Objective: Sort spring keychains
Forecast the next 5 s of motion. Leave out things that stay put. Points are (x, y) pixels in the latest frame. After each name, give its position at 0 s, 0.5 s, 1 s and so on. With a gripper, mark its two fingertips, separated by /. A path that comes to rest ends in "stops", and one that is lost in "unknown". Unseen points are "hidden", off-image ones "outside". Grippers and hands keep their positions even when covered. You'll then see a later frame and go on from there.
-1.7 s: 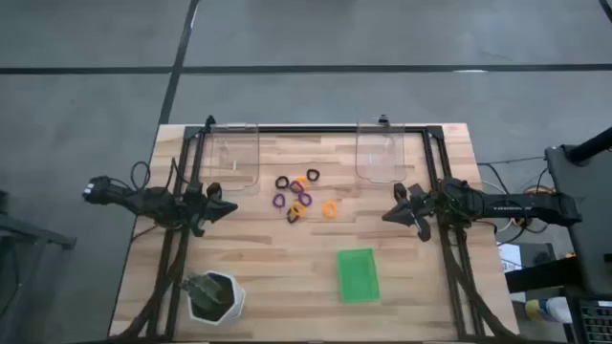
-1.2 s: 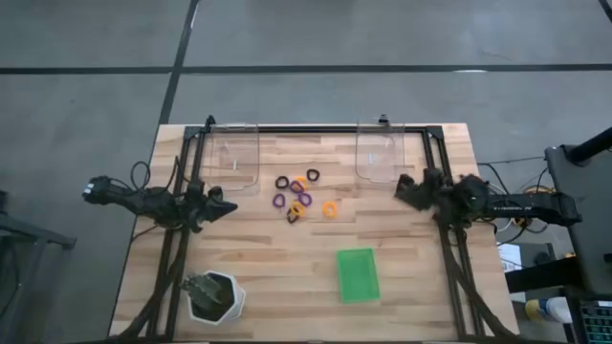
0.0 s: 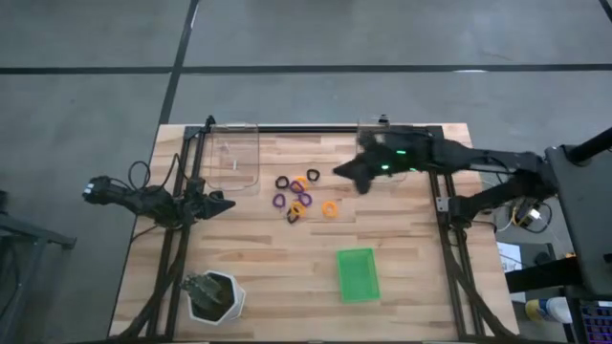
robot's right gripper: (332, 171)/(332, 171) (307, 184)/(311, 172) (308, 197)/(306, 185) (309, 187)/(310, 176) (310, 187)/(310, 177) (319, 181)/(319, 181) (314, 172)/(314, 172) (335, 159)/(335, 159) (365, 150)/(365, 150) (372, 160)/(372, 160) (378, 166)/(378, 166)

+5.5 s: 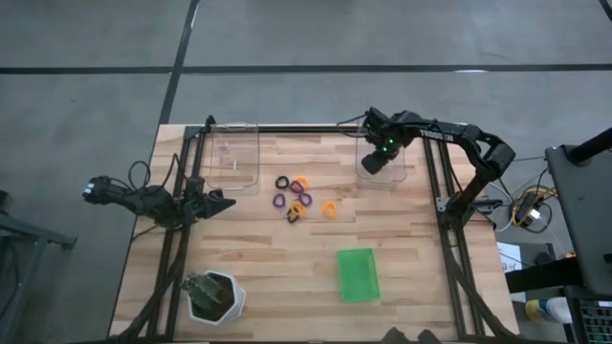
robot's left gripper: (237, 204)/(237, 204) (237, 204)/(237, 204) (237, 203)/(237, 203) (237, 202)/(237, 202) (233, 189)/(233, 189) (256, 198)/(259, 203) (281, 205)/(285, 216) (287, 218)/(288, 230) (294, 220)/(294, 231) (292, 217)/(293, 225) (294, 221)/(294, 221)
robot's right gripper: (378, 163)/(380, 162) (370, 156)/(378, 149) (346, 146)/(351, 138) (326, 156)/(330, 147) (324, 177)/(327, 169) (323, 195)/(326, 187) (326, 198)/(329, 189) (348, 192)/(352, 183) (359, 198)/(362, 190) (354, 200)/(357, 192) (354, 199)/(356, 192)

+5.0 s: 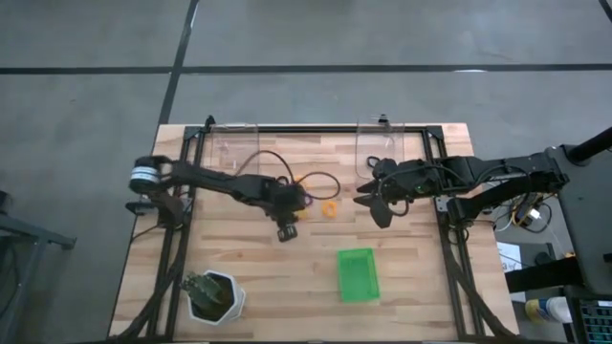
black spring keychain: hidden (299, 202) (307, 190) (305, 197) (305, 199) (323, 185) hidden hidden hidden hidden (373, 163)
robot's left gripper: (294, 221)/(294, 221) (298, 200)/(298, 200) (302, 188)/(302, 188) (300, 197)/(300, 197) (300, 196)/(300, 197) (295, 178)/(296, 186) (292, 174)/(294, 183) (292, 174)/(294, 183) (292, 174)/(294, 183) (292, 174)/(293, 184) (292, 179)/(298, 188)
robot's right gripper: (354, 199)/(356, 192) (345, 194)/(347, 185) (324, 199)/(324, 189) (306, 200)/(307, 189) (304, 200)/(304, 199) (322, 190)/(322, 189) (361, 161)/(361, 161) (376, 155)/(376, 155) (381, 159)/(381, 159) (370, 157)/(379, 153) (358, 149)/(366, 143)

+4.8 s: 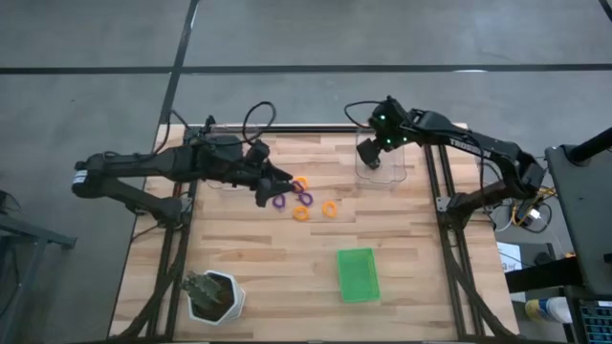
black spring keychain: hidden hidden hidden hidden hidden hidden (314, 173) (320, 176) (327, 179) (331, 179) (345, 182)
robot's left gripper: (293, 177)/(296, 185) (286, 176)/(293, 185) (281, 179)/(287, 188) (279, 182)/(284, 193) (284, 185)/(285, 186) (295, 176)/(295, 176) (315, 170)/(315, 170) (322, 176)/(322, 176) (326, 176)/(326, 176) (327, 171)/(327, 174) (325, 157)/(327, 165)
robot's right gripper: (362, 150)/(370, 144) (358, 150)/(365, 144) (355, 160)/(362, 153) (352, 162)/(359, 155) (352, 161)/(358, 154) (352, 162)/(358, 155) (347, 171)/(350, 161) (335, 176)/(335, 162) (327, 181)/(326, 167) (328, 181)/(328, 181) (355, 179)/(356, 179)

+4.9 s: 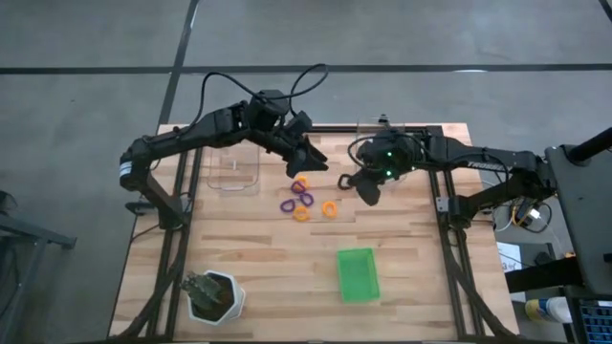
black spring keychain: (345, 182) hidden hidden hidden hidden (380, 155) (380, 155) (380, 155) (380, 155) (380, 155) hidden
orange spring keychain: (300, 213) (300, 213) (300, 213) (300, 213) (300, 213) (300, 213) (300, 213) (300, 213) (302, 213) (304, 211) (311, 200)
robot's left gripper: (326, 159)/(327, 167) (323, 152)/(327, 160) (319, 153)/(324, 162) (319, 155)/(323, 163) (316, 157)/(321, 166) (304, 182)/(308, 192) (299, 205)/(301, 216) (299, 211)/(300, 223) (300, 213)/(301, 222) (302, 219)/(302, 219) (313, 199)/(313, 199)
robot's right gripper: (348, 183)/(348, 183) (377, 153)/(378, 153) (380, 152)/(381, 152) (380, 160)/(382, 158) (373, 155)/(383, 147) (373, 137)/(382, 129) (374, 137)/(383, 129) (373, 139)/(382, 131) (372, 141)/(381, 133) (372, 142)/(380, 134) (363, 166)/(364, 154)

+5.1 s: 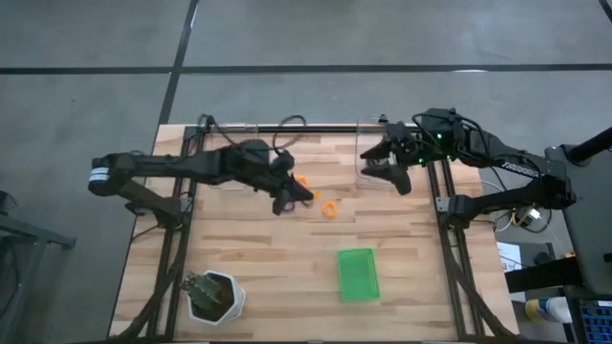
orange spring keychain: (313, 198) (315, 198) (317, 198) (323, 203) (346, 230) (361, 261) hidden hidden hidden (356, 267) (356, 267)
robot's left gripper: (313, 195)/(313, 195) (314, 195)/(314, 195) (313, 195)/(313, 195) (314, 192)/(314, 194) (316, 175)/(316, 185) (316, 174)/(316, 184) (316, 175)/(316, 185) (315, 177)/(315, 187) (324, 188)/(325, 200) (328, 202)/(329, 215) (324, 205)/(325, 218)
robot's right gripper: (361, 171)/(360, 158) (330, 192)/(327, 178) (316, 199)/(314, 188) (327, 200)/(327, 200) (352, 230)/(352, 230) (364, 263)/(364, 263) (363, 272)/(363, 272) (365, 278)/(364, 268) (357, 247)/(359, 237) (360, 221)/(362, 212) (358, 222)/(361, 212)

